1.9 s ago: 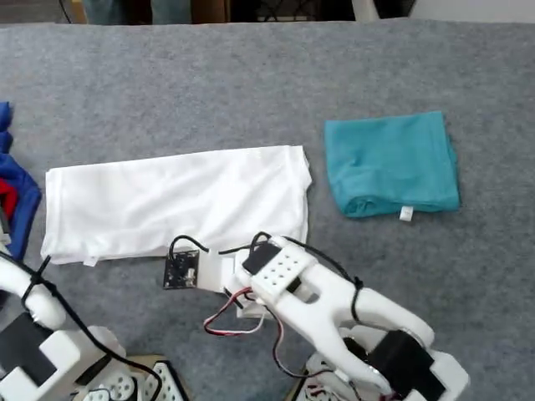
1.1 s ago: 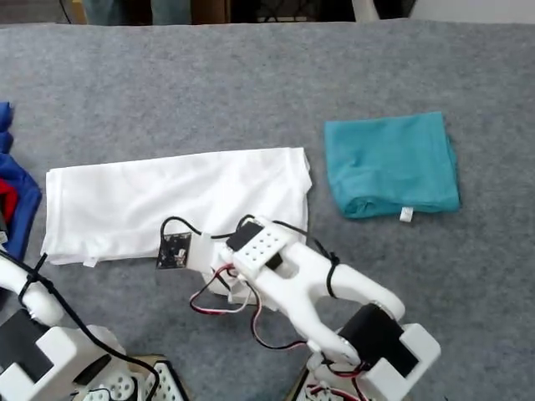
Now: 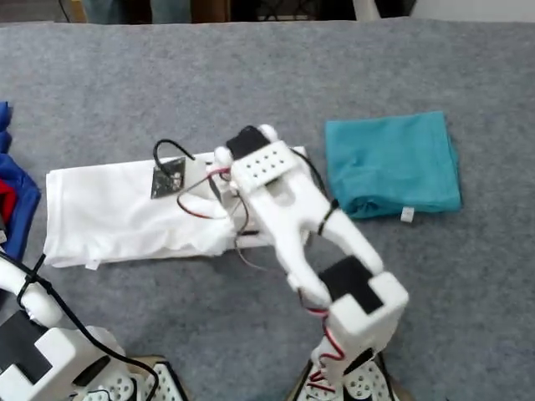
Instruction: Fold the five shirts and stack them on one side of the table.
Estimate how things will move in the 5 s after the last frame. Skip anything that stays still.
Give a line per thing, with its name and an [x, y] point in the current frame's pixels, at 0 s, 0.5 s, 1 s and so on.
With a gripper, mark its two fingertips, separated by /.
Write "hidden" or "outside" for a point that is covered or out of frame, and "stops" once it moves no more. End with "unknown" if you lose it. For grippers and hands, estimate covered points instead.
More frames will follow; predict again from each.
white shirt: [177, 205] [176, 203] [174, 202] [174, 202] [174, 202] [174, 202] [174, 202] [174, 202] [174, 201] [185, 198] [211, 194]
left gripper: [6, 232]/[2, 236] [6, 232]/[2, 236] [6, 232]/[2, 236] [6, 232]/[2, 236] [46, 228]/[32, 232] [61, 225]/[45, 230] [67, 224]/[51, 229] [69, 218]/[57, 223] [70, 210]/[64, 214] [101, 190]/[96, 193] [174, 174]/[168, 175]
right gripper: [234, 234]/[242, 227] [229, 211]/[236, 206] [221, 184]/[227, 179] [212, 185]/[229, 175] [208, 187]/[230, 174] [214, 186]/[237, 172] [222, 184]/[246, 169] [235, 177]/[259, 161] [296, 158]/[321, 145] [385, 139]/[412, 132] [443, 134]/[471, 130]

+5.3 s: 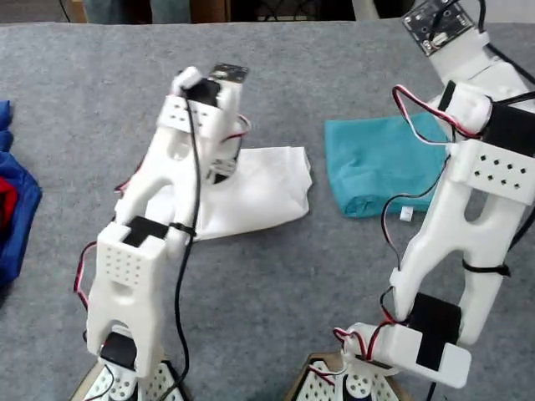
white shirt: [226, 193] [237, 191] [242, 189] [248, 185] [250, 185] [247, 189] stops
left gripper: [217, 181]/[211, 182] [256, 170]/[251, 170] [282, 163]/[277, 163] [301, 170]/[296, 170] [305, 170]/[298, 170] [184, 138]/[168, 142] [59, 126]/[43, 135] [55, 216]/[41, 226] [55, 231]/[42, 244] [61, 247]/[51, 258] [63, 249]/[52, 260]
right gripper: [456, 134]/[483, 132] [457, 135]/[485, 134] [464, 138]/[492, 136] [464, 138]/[492, 136] [464, 138]/[492, 136] [368, 148]/[392, 143] [271, 162]/[291, 154] [275, 184]/[289, 178] [289, 202]/[301, 196] [253, 161]/[271, 154] [239, 166]/[254, 159]

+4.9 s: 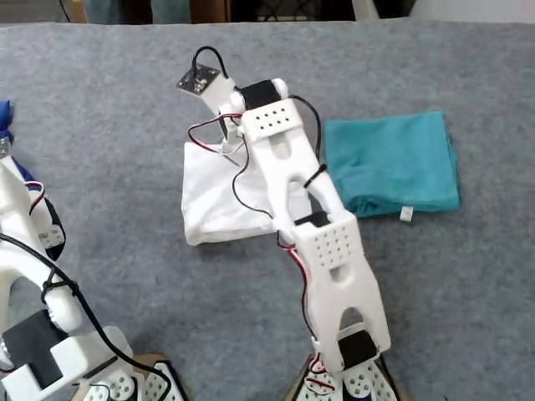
left gripper: [63, 249]/[52, 260] [63, 249]/[52, 260] [63, 249]/[52, 260] [99, 218]/[85, 228] [138, 191]/[121, 200] [179, 170]/[161, 176] [220, 149]/[201, 153] [214, 155]/[204, 157] [206, 148]/[196, 150] [203, 154]/[194, 155] [203, 148]/[192, 150]
right gripper: [236, 164]/[251, 157] [254, 175]/[268, 168] [276, 207]/[287, 200] [294, 208]/[309, 202] [305, 209]/[323, 203] [307, 210]/[324, 204] [308, 210]/[326, 205] [305, 220]/[326, 216] [287, 222]/[310, 216] [283, 223]/[306, 218] [294, 229]/[319, 222]

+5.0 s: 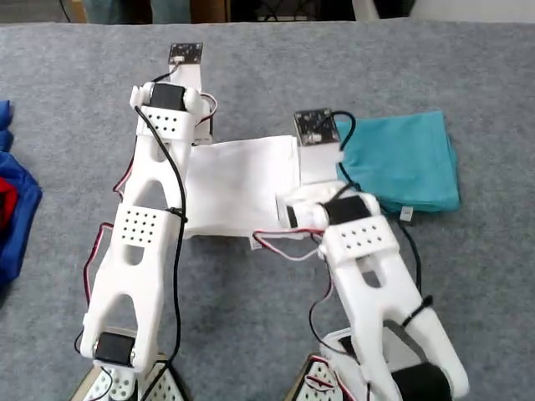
white shirt: [243, 188] [242, 188] [242, 188] [242, 188] [242, 188] [242, 187] [244, 188] [244, 189] [244, 189] [238, 175] [300, 142]
left gripper: [203, 148]/[192, 150] [187, 143]/[176, 145] [166, 146]/[155, 149] [144, 150]/[133, 156] [122, 154]/[111, 162] [117, 155]/[107, 163] [117, 155]/[107, 163] [128, 145]/[117, 152] [141, 135]/[128, 140] [145, 151]/[112, 158] [128, 169]/[91, 177]
right gripper: [294, 229]/[319, 222] [293, 241]/[321, 235] [287, 237]/[318, 232] [280, 229]/[314, 226] [272, 221]/[310, 220] [264, 214]/[301, 215] [268, 209]/[298, 211] [275, 206]/[294, 208] [282, 202]/[289, 204] [278, 176]/[286, 176] [336, 145]/[344, 146]

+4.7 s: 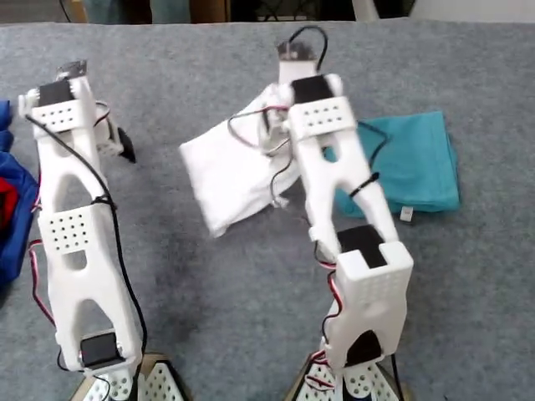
white shirt: [243, 160] [339, 129] [395, 140] [395, 145] [395, 150] stops
red shirt: [5, 200] [5, 200] [5, 200] [5, 200] [5, 200] [5, 200] [5, 200] [5, 200] [7, 202] [13, 207] [17, 211]
left gripper: [135, 162]/[99, 171] [123, 174]/[85, 181] [125, 177]/[88, 184] outside outside outside outside outside outside outside [153, 272]/[136, 275]
right gripper: [285, 155]/[293, 155] [370, 139]/[378, 140] [434, 149]/[441, 150] [428, 151]/[437, 153] [422, 154]/[432, 156] [409, 156]/[420, 159] [379, 157]/[390, 159] [357, 157]/[368, 158] [337, 156]/[348, 157] [344, 157]/[355, 158] [330, 159]/[341, 158]

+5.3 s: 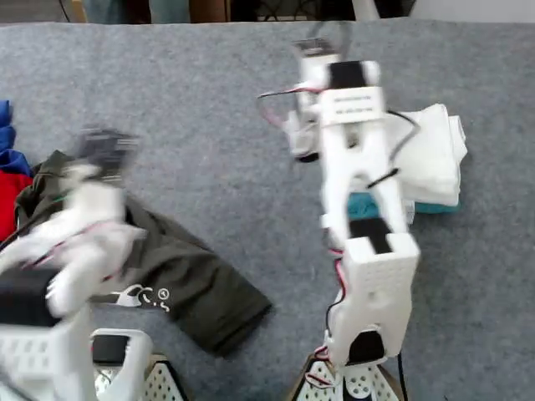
dark olive shirt with white print: [134, 256] [134, 256] [163, 243] [192, 230] [219, 223] [230, 234] [232, 233] [232, 233] [232, 233] [233, 231] [237, 222]
left gripper: [127, 272]/[96, 276] outside outside outside [59, 300]/[37, 311] [72, 300]/[52, 313] [75, 305]/[55, 317] stops
right gripper: [303, 160]/[313, 159] [184, 233]/[194, 227] [222, 222]/[231, 218] [260, 212]/[267, 208] [291, 219]/[298, 216] [295, 270]/[306, 264] [275, 222]/[298, 211] [222, 197]/[244, 184] [202, 195]/[221, 183] [185, 196]/[193, 190] [174, 147]/[181, 141]

